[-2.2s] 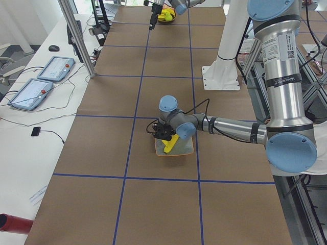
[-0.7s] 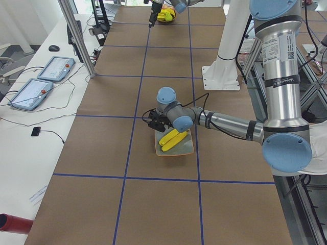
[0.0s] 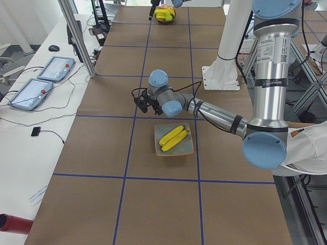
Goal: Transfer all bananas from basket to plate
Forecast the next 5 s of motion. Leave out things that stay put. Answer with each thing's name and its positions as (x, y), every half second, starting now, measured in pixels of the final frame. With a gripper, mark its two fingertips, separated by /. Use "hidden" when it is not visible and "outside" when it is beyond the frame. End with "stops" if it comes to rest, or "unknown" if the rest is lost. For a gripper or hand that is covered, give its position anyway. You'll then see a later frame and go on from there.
yellow banana: (162, 12) (162, 12) (161, 12) (161, 12) (162, 12) (162, 12) (162, 12) (161, 12) (161, 9) (161, 6) (160, 3)
robot's left gripper: (154, 112)/(145, 101) (147, 112)/(142, 99) (144, 113)/(142, 99) (144, 112)/(142, 99) (144, 111)/(141, 97) (145, 109)/(142, 96) (145, 108)/(141, 94) (146, 106)/(141, 92) (147, 103)/(142, 90) stops
robot's right gripper: (150, 19)/(152, 15) (151, 12)/(152, 8) (154, 11)/(155, 7) (154, 12)/(155, 8) (154, 12)/(156, 7) (155, 14)/(156, 9) (157, 16)/(158, 11) (158, 16)/(158, 12) (157, 15)/(157, 12) (156, 11)/(157, 9) (154, 4)/(154, 2)

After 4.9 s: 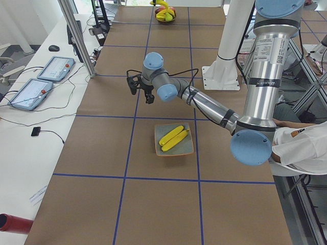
yellow banana: (160, 3) (158, 2) (151, 9) (145, 17) (141, 24) (139, 30) (136, 37) stops
robot's left gripper: (146, 102)/(141, 89) (144, 98)/(139, 85) (137, 87)/(131, 75) (136, 71)/(126, 60) (140, 55)/(128, 46) (143, 46)/(131, 39) (142, 43)/(130, 36) (141, 42)/(129, 35) (141, 42)/(129, 35) (138, 40)/(130, 36) (137, 39)/(131, 36)
robot's right gripper: (155, 5)/(155, 3) (147, 1)/outside (140, 7)/(143, 7) (134, 17)/(138, 17) (129, 24)/(134, 25) (127, 28)/(133, 30) (128, 30)/(133, 32) (128, 29)/(133, 31) (128, 29)/(133, 31) (128, 28)/(133, 31) (126, 26)/(135, 30)

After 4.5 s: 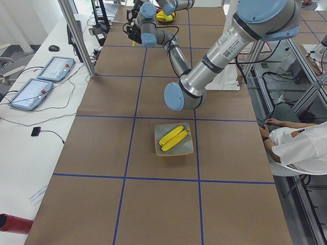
yellow banana: (135, 36) (135, 36) (138, 42) (145, 58) (152, 74) (156, 85) (158, 95) (161, 104) (162, 111) (163, 118) (164, 124)
robot's left gripper: (138, 40)/(130, 36) (137, 39)/(131, 36) (138, 43)/(133, 40) (144, 54)/(139, 51) (153, 75)/(149, 71) (154, 94)/(151, 89) (157, 109)/(155, 103) (159, 118)/(157, 112) (162, 127)/(161, 120) (161, 129)/(160, 123) (158, 131)/(157, 125)
robot's right gripper: (128, 28)/(133, 31) (126, 26)/(135, 30) (127, 22)/(138, 28) (129, 21)/(139, 27) (130, 23)/(140, 28) (133, 24)/(141, 26) (137, 22)/(141, 20) (142, 18)/(143, 15) stops

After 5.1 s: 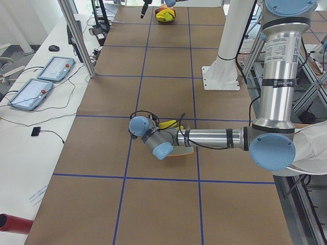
robot's left gripper: (158, 131)/(157, 125) (159, 131)/(159, 124) (160, 135)/(159, 128) (159, 138)/(158, 129) (158, 137)/(157, 126) (149, 133)/(149, 120) (133, 141)/(133, 127) (124, 153)/(127, 138) (122, 154)/(127, 139) (122, 151)/(126, 136) (122, 148)/(126, 133)
robot's right gripper: (142, 18)/(143, 15) (142, 18)/(143, 15) (141, 18)/(143, 15) (142, 18)/(144, 15) (142, 18)/(144, 15) (141, 16)/(143, 14) (143, 14)/(145, 11) (150, 9)/(151, 5) (164, 8)/(164, 4) (170, 10)/(170, 6) (170, 11)/(170, 7)

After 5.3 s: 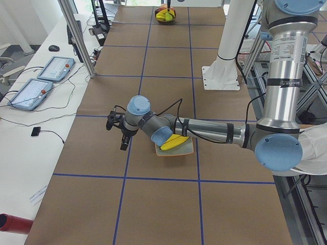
robot's left gripper: (122, 148)/(126, 133) (122, 147)/(126, 132) (122, 146)/(126, 131) (123, 144)/(126, 128) (124, 142)/(127, 127) stops

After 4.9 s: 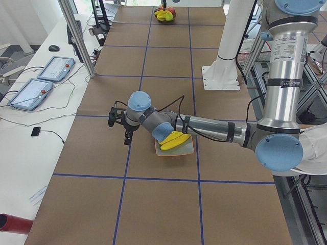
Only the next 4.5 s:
curved yellow banana: (163, 13) (163, 13) (162, 13) (161, 13) (161, 12) (159, 6) (155, 2) (148, 4) (143, 9) (142, 18)
robot's left gripper: (126, 142)/(129, 127) (126, 141)/(129, 126) (126, 141)/(129, 125) (128, 140)/(130, 124) (128, 140)/(130, 124) (128, 139)/(130, 123) (126, 136)/(128, 120) (125, 122)/(124, 106) (118, 103)/(115, 88) (122, 81)/(118, 66)
robot's right gripper: (165, 12)/(164, 8) (164, 13)/(163, 10) (164, 14)/(164, 11) (164, 15)/(164, 12) (162, 14)/(162, 12) (161, 10)/(161, 8) (155, 1)/outside (148, 1)/outside (142, 8)/(144, 6) (141, 17)/(144, 16)

